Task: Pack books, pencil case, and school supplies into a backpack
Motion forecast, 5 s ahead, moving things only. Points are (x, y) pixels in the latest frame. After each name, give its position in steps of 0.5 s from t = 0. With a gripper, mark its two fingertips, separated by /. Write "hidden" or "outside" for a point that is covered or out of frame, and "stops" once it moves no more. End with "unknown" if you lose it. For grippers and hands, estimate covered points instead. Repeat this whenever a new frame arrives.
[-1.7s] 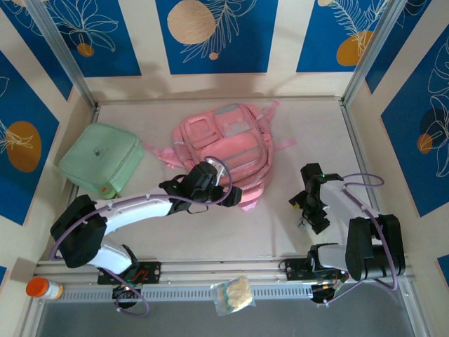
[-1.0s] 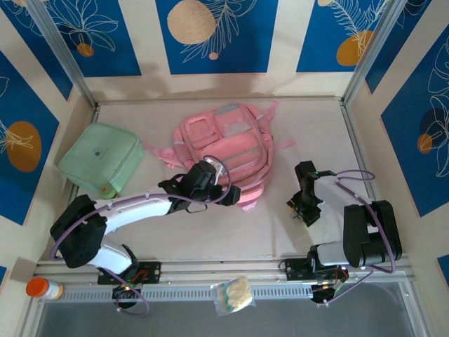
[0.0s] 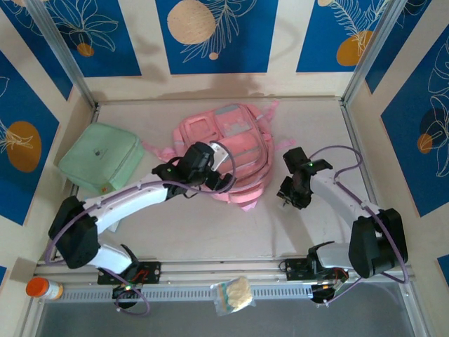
pink backpack: (224, 153) (225, 153) (225, 153) (225, 153) (226, 153) (236, 164) (239, 166) (237, 166) (235, 165) stops
small clear and yellow stationery item: (288, 202) (283, 201) (278, 200) (275, 198) (272, 196) (264, 179) (259, 175) hidden hidden hidden hidden
left gripper: (222, 183)/(225, 185) (223, 179)/(226, 182) (225, 175)/(227, 178) (225, 171)/(227, 174) (224, 167)/(226, 170) (235, 167)/(238, 169) (234, 167)/(236, 169) (236, 168)/(239, 170) (239, 169)/(242, 171) (241, 170)/(244, 172) (212, 173)/(225, 175)
right gripper: (283, 197)/(292, 204) (278, 196)/(288, 202) (274, 195)/(284, 200) (270, 193)/(281, 198) (267, 191)/(278, 195) (259, 175)/(270, 178) (251, 168)/(271, 176) (259, 168)/(275, 176) (267, 168)/(279, 176) (275, 168)/(283, 176) (260, 187)/(268, 194)

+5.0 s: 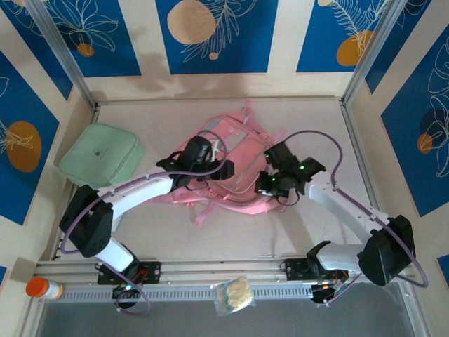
pink backpack: (233, 165) (233, 165) (234, 165) (234, 165) (235, 164) (237, 162) (235, 159) (233, 159) (233, 159) (240, 160) (243, 160)
left gripper: (212, 173)/(225, 175) (201, 176)/(212, 177) (196, 179)/(205, 180) (197, 179)/(202, 180) (199, 178)/(203, 178) (201, 176)/(205, 176) (195, 171)/(199, 169) (208, 183)/(215, 187) (212, 184)/(216, 187) (198, 179)/(202, 181) (216, 178)/(223, 183)
right gripper: (260, 187)/(268, 194) (232, 190)/(240, 196) (218, 191)/(226, 197) (219, 193)/(224, 197) (227, 195)/(230, 197) (238, 197)/(241, 199) (231, 197)/(234, 199) (232, 197)/(236, 199) (234, 197)/(237, 199) (252, 191)/(255, 193) (257, 189)/(261, 191)

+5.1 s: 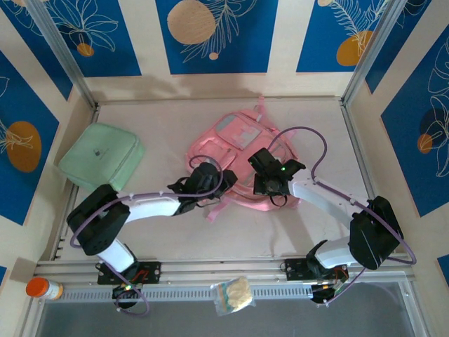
pink backpack: (243, 160) (243, 160) (242, 158) (237, 158) (224, 153) (216, 148) stops
left gripper: (222, 178)/(229, 184) (239, 181)/(243, 185) (236, 181)/(239, 184) (222, 179)/(225, 181) (194, 164)/(196, 165) (179, 155)/(181, 156) (179, 155)/(182, 156) (179, 155)/(182, 156) (179, 155)/(182, 156) (185, 159)/(191, 164) (190, 160)/(196, 166)
right gripper: (257, 189)/(261, 191) (257, 190)/(261, 192) (257, 188)/(261, 190) (256, 184)/(259, 187) (249, 183)/(251, 190) (230, 176)/(233, 185) (214, 170)/(219, 177) (212, 172)/(217, 178) stops

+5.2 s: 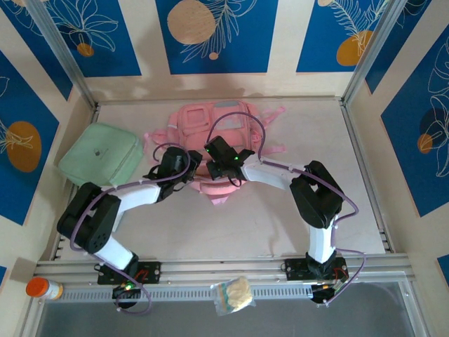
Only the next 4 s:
pink backpack: (215, 146) (214, 148) (214, 150) (216, 157) stops
left gripper: (191, 159)/(196, 165) (189, 162)/(194, 167) (188, 165)/(191, 168) (179, 167)/(182, 169) (175, 166)/(178, 167) (161, 166)/(170, 167) (144, 171)/(159, 170) (139, 177)/(158, 177) (142, 176)/(161, 176)
right gripper: (213, 172)/(215, 176) (217, 175)/(220, 178) (221, 177)/(224, 181) (226, 183)/(228, 187) (229, 178)/(232, 183) (253, 167)/(257, 174) (282, 161)/(290, 169) (288, 169)/(302, 175) (281, 169)/(298, 174)

